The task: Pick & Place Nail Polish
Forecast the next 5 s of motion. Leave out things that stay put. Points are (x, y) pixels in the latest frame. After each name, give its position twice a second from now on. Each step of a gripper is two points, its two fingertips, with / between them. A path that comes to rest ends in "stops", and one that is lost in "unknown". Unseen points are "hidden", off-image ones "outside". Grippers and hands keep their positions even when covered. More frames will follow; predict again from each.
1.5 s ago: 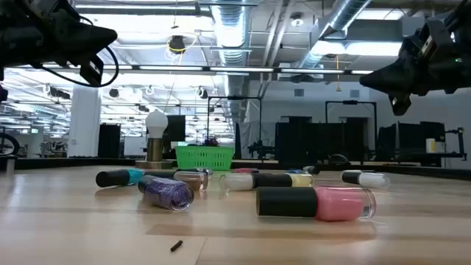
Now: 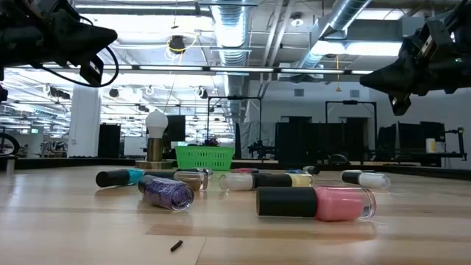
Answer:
dark purple nail polish bottle: (311, 170) (311, 170) (311, 170) (311, 170) (311, 170) (311, 170) (311, 170) (310, 170) (302, 161) (263, 118) (225, 104)
robot's right gripper: (361, 82)/(360, 83) (361, 82)/(360, 83) (360, 81)/(360, 81) (357, 62)/(357, 63) (331, 89)/(333, 91) (310, 140)/(326, 142) (300, 173)/(320, 173) (305, 175)/(315, 175) (308, 175)/(312, 174) (271, 122)/(274, 123) (226, 108)/(229, 109)

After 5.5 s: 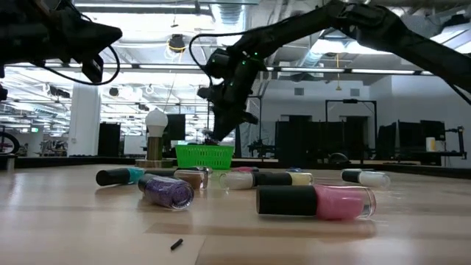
dark purple nail polish bottle: (212, 135) (211, 129) (217, 125) (219, 132) (218, 138) (217, 139) (216, 140) hidden hidden hidden hidden
robot's left gripper: (123, 35)/(122, 35) (126, 45)/(126, 44) (131, 48)/(130, 47) (130, 35)/(130, 34) (129, 29)/(129, 28) (129, 27)/(129, 26) (129, 25)/(128, 24) (132, 20)/(132, 20) (140, 74)/(140, 74) (134, 107)/(134, 107) (136, 108)/(136, 108)
robot's right gripper: (215, 138)/(217, 139) (215, 132)/(218, 133) (223, 130)/(226, 131) (220, 134)/(222, 134) (226, 141)/(227, 141) (227, 142)/(228, 141) (225, 142)/(226, 141) (237, 99)/(239, 100) outside/(281, 6) outside outside

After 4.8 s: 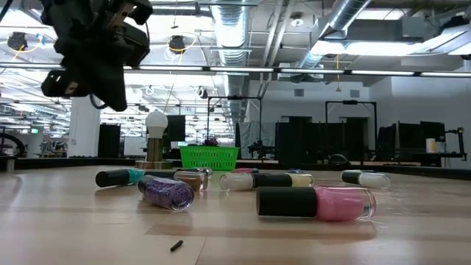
teal nail polish bottle: (121, 177) (121, 177) (121, 177) (121, 177) (121, 177) (118, 177) (115, 177) (175, 131) (215, 108) (220, 125) (217, 142)
robot's left gripper: (124, 107)/(124, 107) (131, 122)/(131, 122) (118, 149)/(121, 149) (118, 151)/(142, 146) (111, 173)/(132, 170) (92, 189)/(108, 188) (101, 185)/(106, 184) (184, 123)/(188, 122) (226, 102)/(229, 101) (217, 128)/(220, 128) (215, 147)/(217, 147)

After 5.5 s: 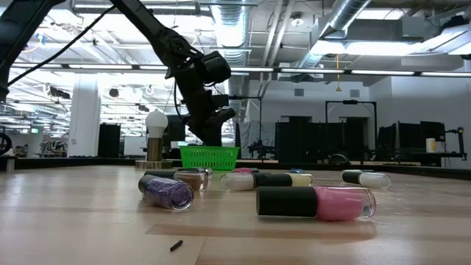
mauve nail polish bottle: (196, 173) (196, 173) (196, 173) (196, 173) (196, 173) (198, 173) (204, 146) (209, 119) (219, 109) (220, 127) (213, 146)
robot's left gripper: (213, 147)/(220, 147) (217, 88)/(224, 79) (194, 75)/(196, 59) (188, 147)/(197, 141) (182, 180)/(196, 181) (181, 185)/(188, 186) (187, 178)/(190, 178) (207, 125)/(210, 125) (216, 109)/(219, 109) (218, 131)/(220, 132) (214, 152)/(215, 153)

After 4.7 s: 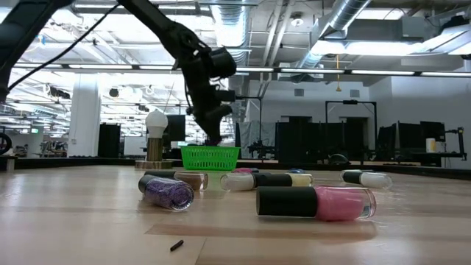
hot pink nail polish bottle: (245, 172) (245, 172) (245, 172) (245, 172) (245, 172) (245, 172) (244, 172) (242, 172) (239, 160) (231, 115) (219, 132)
robot's left gripper: (215, 142)/(217, 143) (212, 154)/(213, 155) (212, 153)/(214, 155) (220, 113)/(226, 114) (238, 70)/(245, 63) (239, 131)/(252, 126) (238, 175)/(252, 178) (239, 184)/(245, 185) (236, 164)/(242, 164) (224, 106)/(229, 106) (212, 130)/(217, 131)

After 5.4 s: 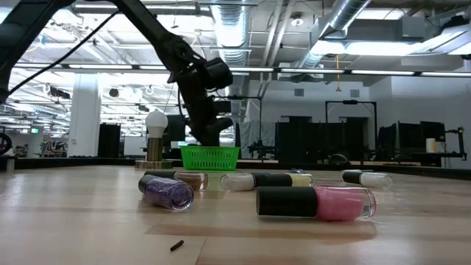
robot's left gripper: (213, 152)/(217, 153) (214, 152)/(219, 154) (215, 152)/(222, 154) (233, 101)/(241, 98) (267, 85)/(278, 77) (285, 122)/(305, 116) (281, 174)/(305, 177) (277, 173)/(300, 175) (278, 176)/(289, 177) (280, 177)/(288, 178) (279, 130)/(304, 127)

